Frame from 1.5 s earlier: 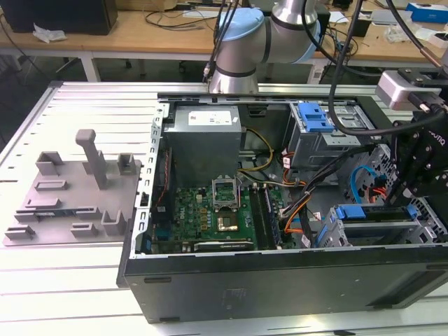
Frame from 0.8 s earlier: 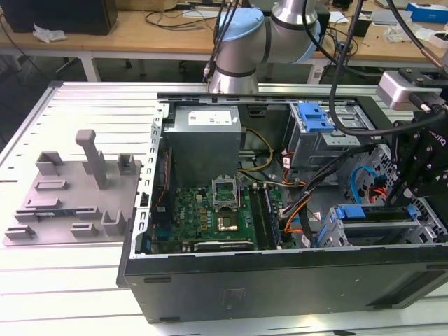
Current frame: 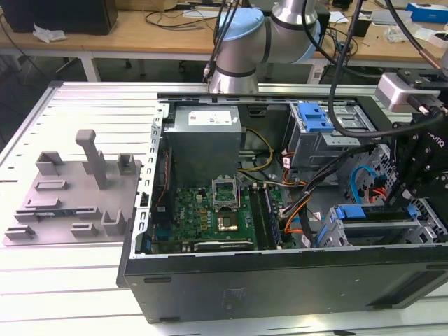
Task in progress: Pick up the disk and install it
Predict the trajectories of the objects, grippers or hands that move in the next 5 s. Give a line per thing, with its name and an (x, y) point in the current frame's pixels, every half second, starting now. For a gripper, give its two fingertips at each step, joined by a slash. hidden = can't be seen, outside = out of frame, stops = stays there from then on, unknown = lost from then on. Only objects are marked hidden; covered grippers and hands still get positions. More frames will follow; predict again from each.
gripper: (397, 198)/(399, 202) (395, 200)/(397, 204) (395, 201)/(397, 204) (394, 202)/(396, 205) (393, 203)/(395, 207) (392, 203)/(395, 207) (397, 195)/(402, 202) (402, 189)/(408, 196) (405, 186)/(410, 193) stops

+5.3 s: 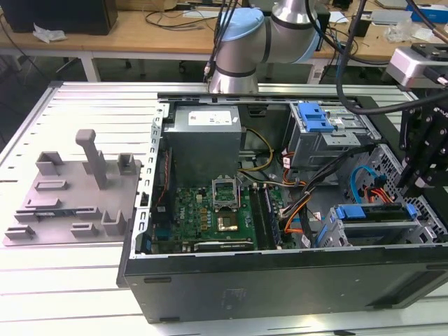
gripper: (405, 186)/(411, 193) (402, 181)/(407, 188) (398, 176)/(406, 186) (391, 173)/(399, 184) (386, 174)/(393, 184) (384, 176)/(391, 186) (381, 176)/(388, 186) stops

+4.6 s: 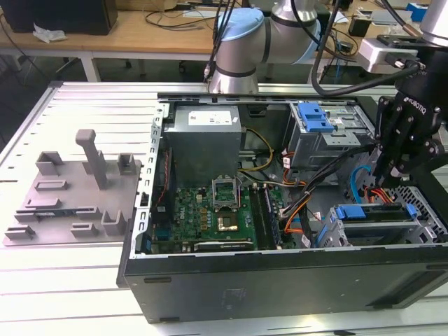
gripper: (381, 174)/(388, 185) (381, 176)/(385, 183) (381, 178)/(383, 181) (382, 180)/(384, 183) (385, 185)/(387, 188) (389, 191)/(390, 194) (389, 191)/(391, 194) (389, 191)/(391, 194) (389, 189)/(391, 193) (387, 191)/(389, 194) (385, 192)/(387, 195)

